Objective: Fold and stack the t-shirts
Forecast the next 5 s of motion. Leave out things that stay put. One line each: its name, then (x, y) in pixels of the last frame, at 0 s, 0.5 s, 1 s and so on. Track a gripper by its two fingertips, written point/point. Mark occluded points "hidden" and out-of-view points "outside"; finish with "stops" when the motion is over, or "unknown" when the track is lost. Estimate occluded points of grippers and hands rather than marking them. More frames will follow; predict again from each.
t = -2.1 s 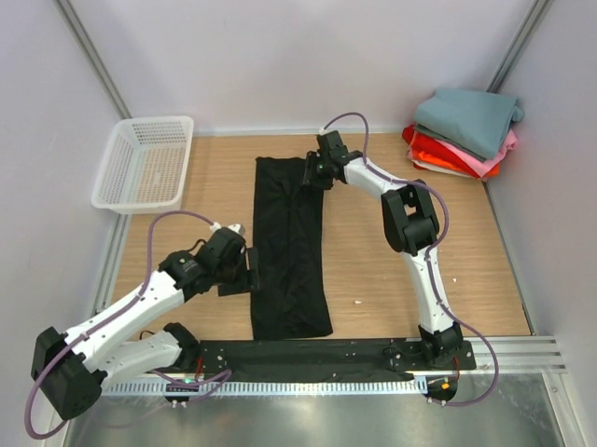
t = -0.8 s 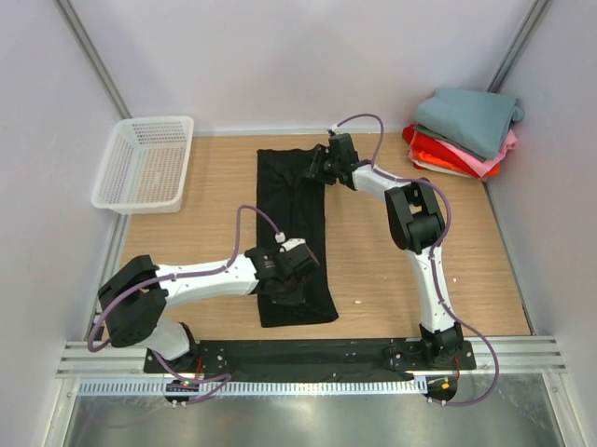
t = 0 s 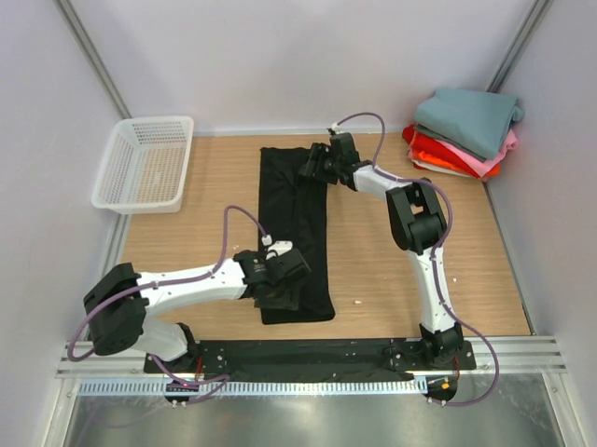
black t-shirt: (295, 237) (297, 239) (298, 241) (298, 241) (300, 241) (303, 241) (303, 237) (303, 221) (303, 214) stops
robot's left gripper: (272, 305)/(293, 306) (251, 292)/(277, 291) (237, 305)/(262, 303) (239, 318)/(262, 313) (259, 318)/(274, 314) (278, 325)/(279, 325) (284, 305)/(284, 305) (272, 262)/(272, 261) (276, 233)/(276, 233) (275, 223)/(277, 223) (265, 191)/(286, 187)
robot's right gripper: (300, 174)/(317, 179) (329, 218)/(351, 223) (320, 304)/(338, 305) (307, 325)/(320, 326) (316, 320)/(320, 321) (337, 317)/(337, 317) (324, 297)/(324, 297) (326, 248)/(327, 248) (329, 228)/(330, 228) (328, 216)/(328, 216) (322, 194)/(346, 195)

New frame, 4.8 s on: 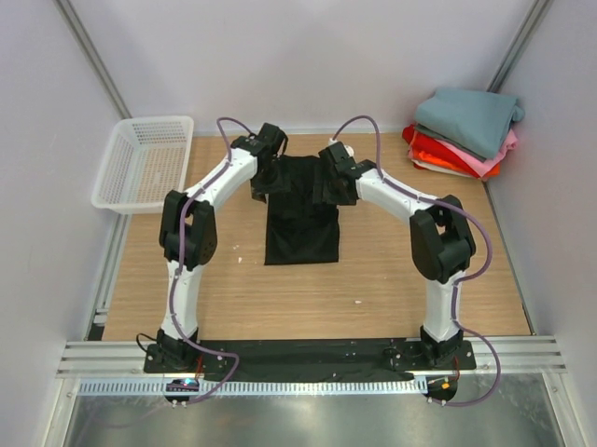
robot's left gripper: (267, 201)/(287, 198) (254, 207)/(272, 205) (222, 231)/(241, 232) (211, 237)/(229, 238) (210, 236)/(227, 237) (209, 236)/(227, 237) (209, 236)/(226, 237) (209, 236)/(226, 237) (234, 245)/(254, 243) (258, 258)/(274, 253) (265, 254)/(277, 249)
robot's right gripper: (318, 202)/(341, 203) (330, 204)/(348, 205) (291, 241)/(297, 240) (290, 225)/(296, 224) (298, 188)/(305, 187) (298, 238)/(305, 236) (302, 232)/(308, 230) (302, 176)/(310, 175) (326, 207)/(349, 207) (330, 253)/(347, 256) (326, 250)/(337, 252)

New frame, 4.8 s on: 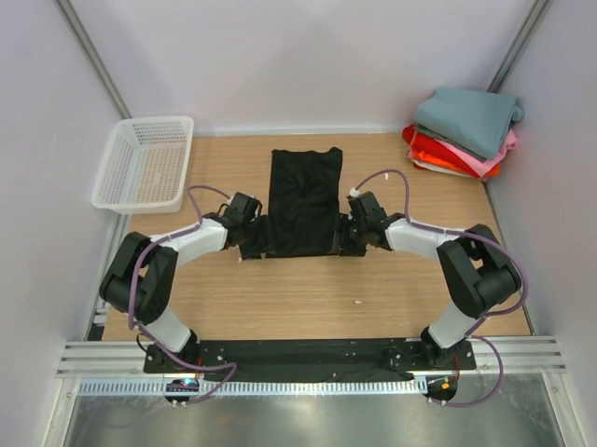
black t-shirt: (304, 203) (304, 204) (305, 222) (304, 224) (302, 223) (309, 211) (310, 210) (299, 217) (291, 222) (287, 223) (316, 195)
robot's left gripper: (262, 256)/(276, 252) (273, 252)/(273, 251) (277, 265)/(277, 265) (266, 256)/(266, 256) (264, 223)/(264, 223) (259, 178)/(276, 166) (253, 195)/(272, 183) (253, 220)/(271, 210) (257, 219)/(273, 209) (259, 218)/(276, 208) (236, 197)/(260, 187)
robot's right gripper: (327, 251)/(340, 253) (331, 252)/(331, 252) (341, 265)/(341, 265) (340, 249)/(341, 249) (337, 220)/(337, 220) (325, 142)/(348, 152) (330, 186)/(352, 197) (310, 195)/(326, 203) (309, 203)/(316, 209) (305, 214)/(305, 214) (330, 175)/(330, 175)

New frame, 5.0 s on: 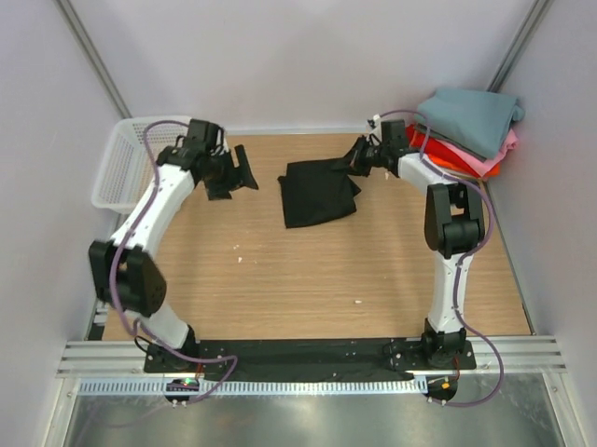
black t-shirt: (319, 192) (359, 142) (383, 113) (426, 93) (454, 106) (460, 112) stops
robot's left gripper: (234, 197)/(258, 188) (216, 250)/(241, 242) (210, 255)/(235, 249) (208, 254)/(234, 247) stops
robot's right gripper: (332, 170)/(332, 171) (360, 119)/(360, 119) (392, 97)/(393, 98) (433, 58)/(433, 59) (487, 85)/(500, 101) (516, 119)/(534, 147) (499, 120)/(509, 144) (476, 115)/(485, 133) (482, 124)/(482, 125) (496, 122)/(496, 122) (493, 121)/(502, 136)

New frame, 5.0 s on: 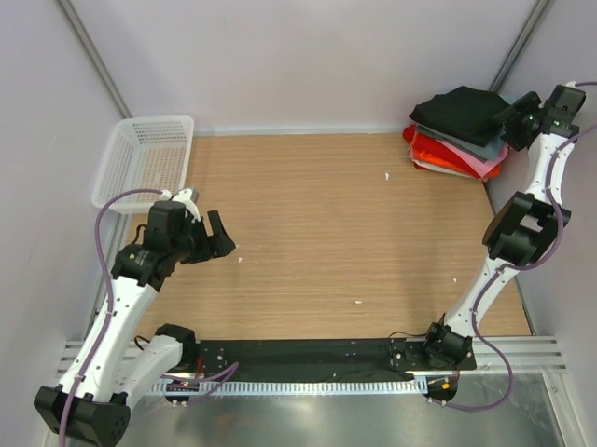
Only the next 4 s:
robot's right gripper: (492, 121)/(503, 137) (502, 117)/(503, 120) (480, 87)/(480, 87) (470, 93)/(470, 99) (485, 73)/(481, 92) (541, 44)/(548, 66) (467, 158)/(487, 178) (457, 209)/(483, 233) unknown

